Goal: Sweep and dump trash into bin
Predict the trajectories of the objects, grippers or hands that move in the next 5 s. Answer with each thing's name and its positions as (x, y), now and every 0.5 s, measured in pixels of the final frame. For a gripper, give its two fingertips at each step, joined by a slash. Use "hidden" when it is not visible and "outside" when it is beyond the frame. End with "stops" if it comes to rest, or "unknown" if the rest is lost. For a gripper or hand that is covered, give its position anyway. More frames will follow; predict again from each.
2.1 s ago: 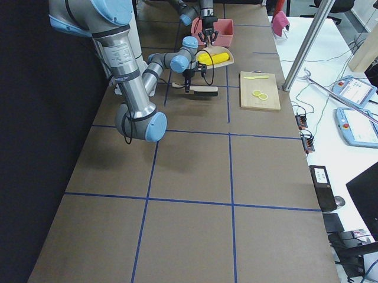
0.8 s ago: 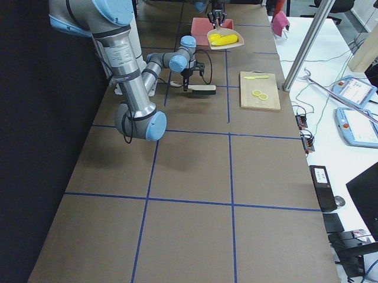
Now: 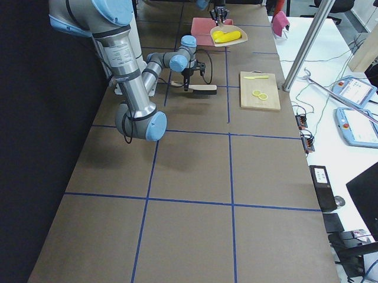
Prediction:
beige dustpan: (229, 35) (232, 28) (236, 21) (238, 16) (237, 14) (236, 13) (235, 13) (233, 12) (231, 11) (228, 10) (226, 8)
yellow toy corn cob: (228, 37) (232, 31) (235, 24) (237, 19) (236, 17) (235, 17) (234, 17) (232, 17) (230, 18) (225, 22) (219, 27)
small yellow toy food: (218, 35) (222, 28) (226, 22) (229, 18) (229, 15) (228, 15) (227, 14) (225, 14) (223, 14) (220, 18) (218, 25)
robot's left gripper: (222, 28)/(218, 28) (230, 21)/(226, 22) (232, 14)/(229, 15) (233, 10)/(229, 11) (233, 8)/(229, 8) (232, 7)/(229, 7) (233, 4)/(230, 5) (233, 5)/(230, 5) (231, 2)/(228, 3) outside outside

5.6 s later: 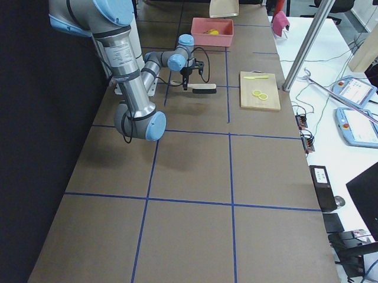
beige dustpan: (224, 6) (229, 6) (235, 7) (226, 22) (213, 42) (203, 59) (198, 67) (197, 70) stops
beige hand brush with black bristles: (197, 87) (197, 87) (197, 87) (197, 86) (197, 85) (197, 85) (197, 85) (197, 85) (200, 87) (203, 89) (208, 97)
robot's left gripper: outside outside outside (222, 15)/(218, 16) (210, 36)/(206, 35) (200, 53)/(196, 52) (199, 61)/(194, 61) (202, 61)/(194, 60) (213, 46)/(200, 46) (223, 24)/(211, 26) (227, 7)/(219, 11)
robot's right gripper: (186, 87)/(185, 90) (186, 87)/(185, 89) (186, 86)/(185, 89) (185, 85)/(185, 88) (185, 85)/(185, 88) (185, 85)/(185, 88) (185, 85)/(185, 88) (185, 85)/(185, 88) (186, 86)/(185, 89) (189, 88)/(189, 90) (195, 96)/(195, 99)

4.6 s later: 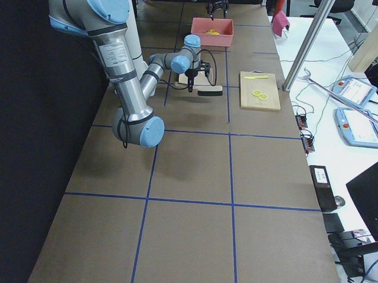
beige hand brush with black bristles: (203, 90) (208, 100) (208, 117) (208, 135) (204, 154) (198, 167) (195, 167) (195, 167) (195, 167) hidden hidden
robot's left gripper: (224, 20)/(213, 22) (226, 3)/(219, 8) outside outside stops
robot's right gripper: (190, 89)/(190, 91) (196, 98)/(196, 101) (202, 113)/(202, 116) (199, 136)/(199, 140) (189, 158)/(189, 162) (184, 166)/(184, 170) (182, 165)/(181, 169) (187, 156)/(187, 172) (190, 170)/(191, 188) (194, 177)/(196, 197) (196, 178)/(197, 198)

